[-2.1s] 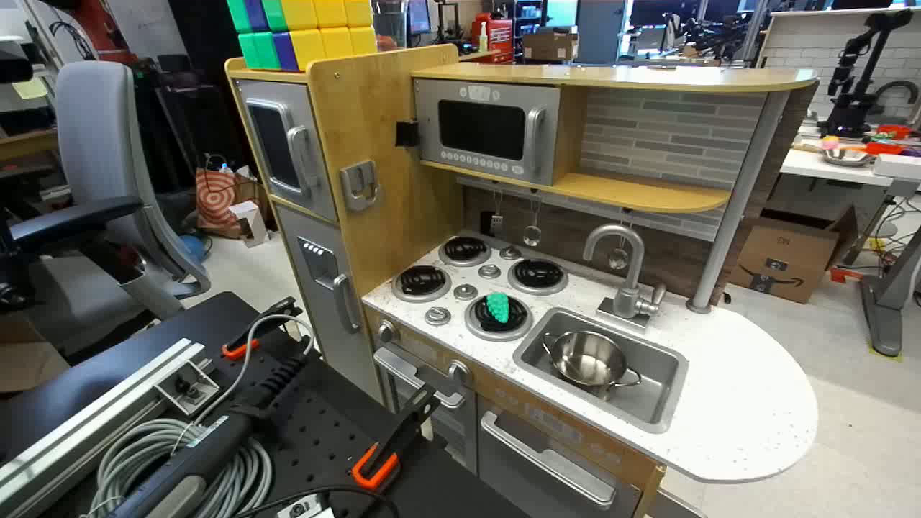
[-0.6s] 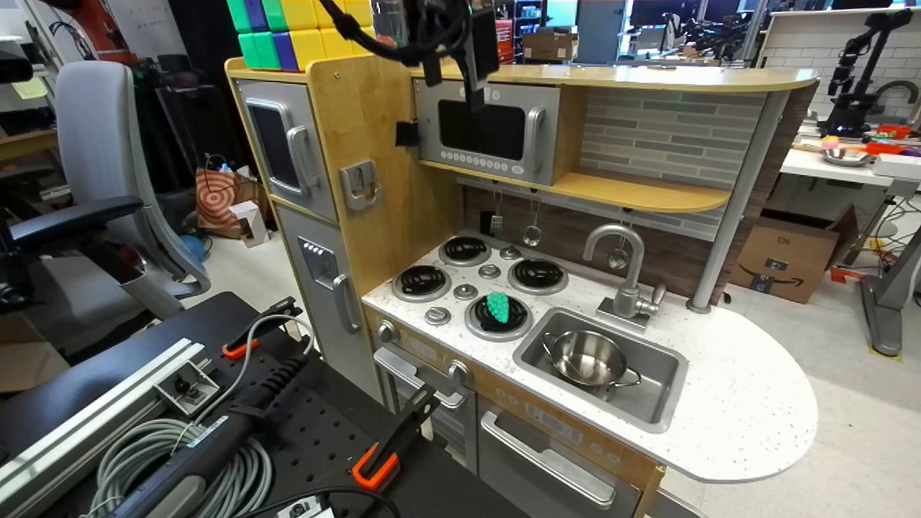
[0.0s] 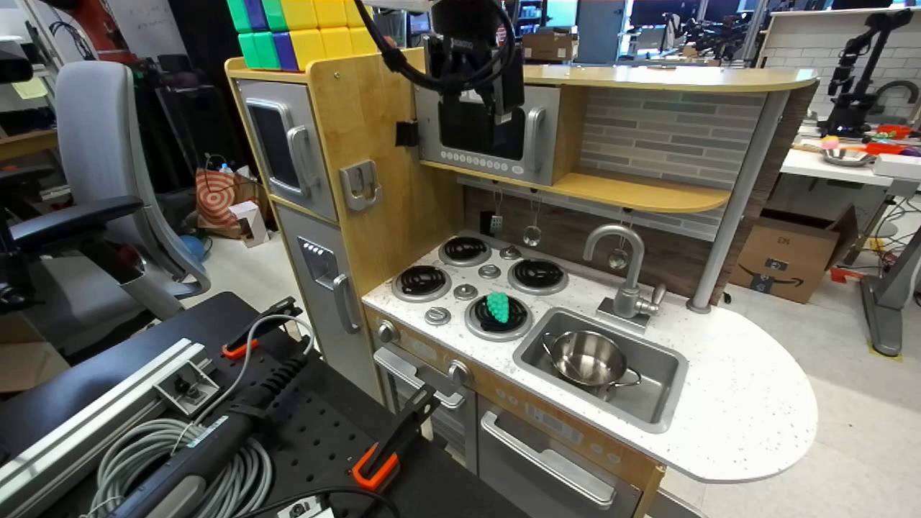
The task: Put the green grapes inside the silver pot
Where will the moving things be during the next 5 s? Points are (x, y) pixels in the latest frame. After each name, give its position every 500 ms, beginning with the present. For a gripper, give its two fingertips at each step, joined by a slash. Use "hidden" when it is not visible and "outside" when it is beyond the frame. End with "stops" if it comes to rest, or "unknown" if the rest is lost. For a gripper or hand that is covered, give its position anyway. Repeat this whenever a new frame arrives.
gripper: (498, 142)/(456, 126) (516, 159)/(455, 151) (529, 147)/(467, 143) (515, 162)/(459, 162) (531, 181)/(478, 180) (538, 186)/(484, 192) (532, 214)/(484, 225) (522, 263)/(476, 269) (525, 278)/(480, 281) (539, 286)/(497, 289) (533, 281)/(492, 282)

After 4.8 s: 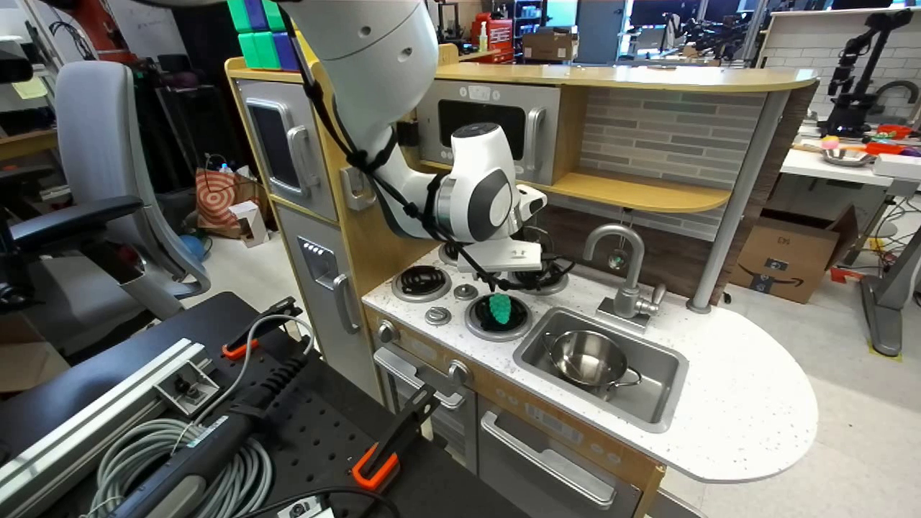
green toy grapes: (499, 308) (499, 308) (499, 308) (499, 308) (501, 307) (535, 309) (603, 324) (609, 325) (592, 326) (588, 334) (585, 354)
gripper: (538, 286)/(496, 288) (520, 275)/(480, 276) (525, 288)/(482, 286) (521, 299)/(478, 297) (514, 306)/(492, 305) (529, 307)/(508, 304) (640, 334)/(614, 325) (632, 327)/(608, 317) (609, 332)/(589, 322) (606, 336)/(587, 326) (612, 336)/(578, 317)

